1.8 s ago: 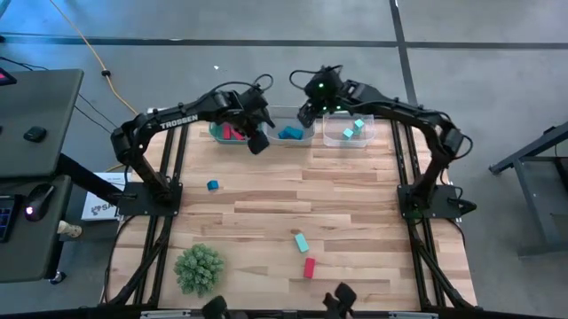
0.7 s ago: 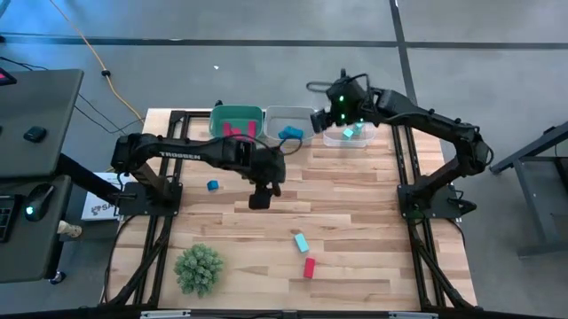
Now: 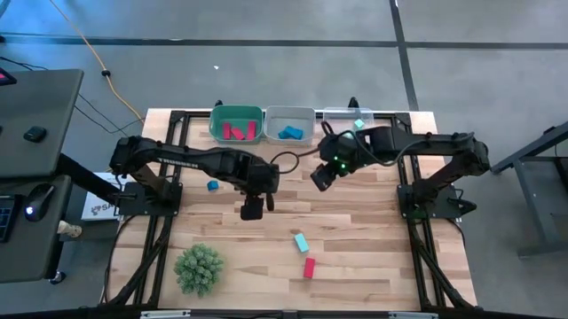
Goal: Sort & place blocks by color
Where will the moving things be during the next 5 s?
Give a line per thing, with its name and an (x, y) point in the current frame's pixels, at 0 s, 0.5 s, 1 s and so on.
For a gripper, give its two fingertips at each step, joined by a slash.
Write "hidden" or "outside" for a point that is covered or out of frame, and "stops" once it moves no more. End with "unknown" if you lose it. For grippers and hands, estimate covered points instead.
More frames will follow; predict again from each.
robot's left gripper: (263, 190)/(262, 202) (261, 197)/(263, 209) (254, 201)/(259, 212) (247, 191)/(252, 203) (243, 181)/(249, 192) (244, 178)/(248, 190) (244, 178)/(248, 190) (244, 178)/(247, 191) (245, 176)/(247, 188) (247, 170)/(249, 182) (249, 164)/(252, 176)
robot's right gripper: (316, 174)/(324, 167) (322, 198)/(325, 187) (316, 206)/(322, 193) (307, 223)/(316, 213) (301, 231)/(311, 222) (295, 240)/(306, 233) (296, 249)/(307, 242) (300, 247)/(307, 243) (299, 237)/(304, 234) (296, 204)/(301, 201) (312, 157)/(317, 154)

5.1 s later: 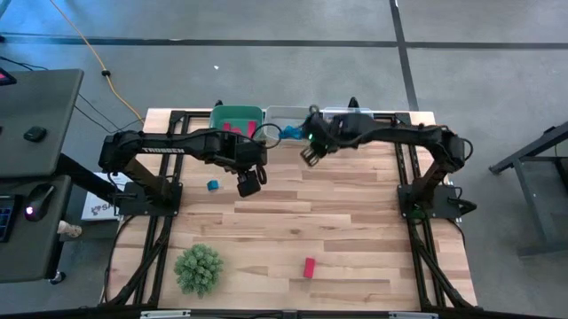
robot's left gripper: (249, 162)/(254, 174) (248, 158)/(254, 169) (251, 157)/(258, 167) (251, 158)/(259, 167) (251, 158)/(259, 167) (251, 158)/(259, 167) (256, 162)/(265, 169) (268, 173)/(278, 177) (268, 194)/(278, 199) (256, 208)/(266, 216) (249, 227)/(259, 234)
robot's right gripper: (316, 149)/(320, 145) (333, 117)/(337, 114) (338, 115)/(342, 112) (337, 124)/(341, 121) (336, 129)/(339, 126) (334, 130)/(340, 125) (335, 128)/(342, 122) (336, 115)/(344, 109) (336, 121)/(345, 115) (335, 160)/(340, 151) (332, 195)/(331, 182)

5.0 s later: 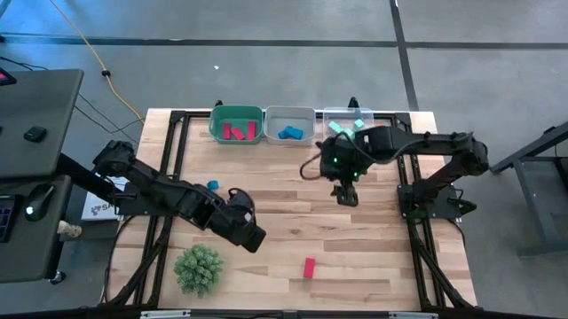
red rectangular block: (309, 268) (309, 268) (309, 268) (309, 268) (309, 268) hidden hidden hidden (288, 217) (289, 200) (290, 177)
robot's left gripper: (249, 227)/(259, 234) (248, 230)/(258, 236) (248, 230)/(258, 236) (248, 230)/(258, 236) (248, 230)/(258, 236) (248, 230)/(258, 236) (248, 229)/(258, 236) (250, 225)/(261, 230) (258, 207)/(268, 213) (270, 185)/(280, 191) (276, 170)/(286, 174)
robot's right gripper: (332, 195)/(331, 182) (327, 232)/(316, 218) (323, 257)/(309, 248) (317, 261)/(304, 254) (315, 264)/(302, 257) (315, 268)/(302, 262) (315, 265)/(306, 261) (311, 254)/(306, 251) (301, 229)/(298, 223) (298, 200)/(296, 194) (299, 178)/(298, 172)

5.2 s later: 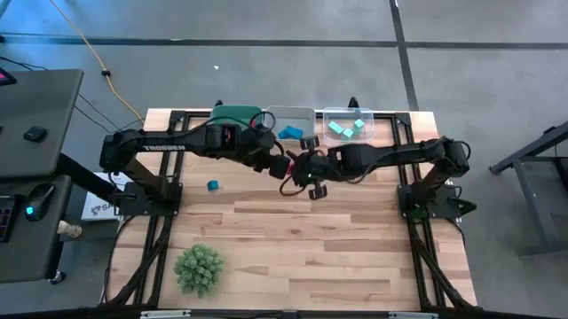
red rectangular block: (290, 168) hidden hidden hidden hidden hidden hidden hidden hidden hidden (249, 129)
robot's left gripper: (278, 166)/(287, 170) (284, 154)/(293, 156) (288, 148)/(296, 150) (290, 146)/(295, 147) (293, 142)/(296, 143) (293, 139)/(295, 140) (275, 125)/(278, 125) (254, 113)/(256, 114) (253, 126)/(255, 126) (251, 130)/(254, 131) (249, 130)/(255, 132)
robot's right gripper: (300, 170)/(299, 163) (301, 159)/(300, 152) (293, 152)/(293, 145) (292, 147)/(292, 140) (294, 144)/(293, 137) (294, 144)/(294, 130) (297, 133)/(298, 119) (294, 125)/(296, 111) (295, 119)/(299, 106) stops

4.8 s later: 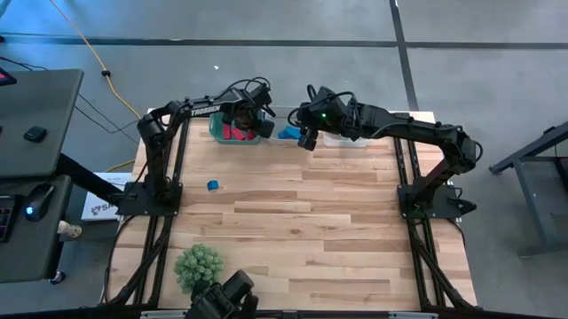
robot's left gripper: (250, 129)/(255, 131) (245, 127)/(252, 130) (243, 124)/(249, 128) (229, 136)/(236, 141) (213, 157)/(219, 161) (208, 169)/(214, 174) (210, 177)/(215, 182) (208, 180)/(213, 185) (208, 185)/(212, 191) (210, 183)/(213, 189) (212, 182)/(215, 188)

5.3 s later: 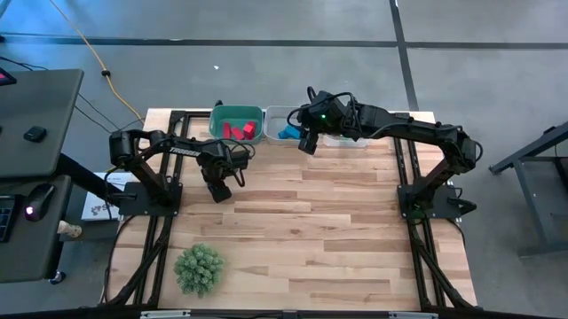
blue cube: hidden hidden hidden hidden hidden (280, 120) hidden hidden hidden (274, 136) (274, 136)
robot's left gripper: (212, 182)/(215, 188) (215, 185)/(215, 185) (240, 174)/(240, 174) (266, 149)/(266, 149) (280, 125)/(280, 125) (283, 128)/(283, 128) (281, 133)/(281, 133) (280, 131)/(283, 134) (280, 116)/(284, 122) (271, 102)/(275, 109) (242, 133)/(245, 140)
robot's right gripper: (295, 127)/(300, 114) (295, 127)/(300, 114) (295, 126)/(301, 114) (296, 113)/(305, 102) (297, 96)/(308, 87) (300, 89)/(311, 81) (301, 87)/(312, 79) (301, 88)/(312, 79) (296, 96)/(306, 86) (290, 104)/(300, 94) (292, 97)/(302, 88)

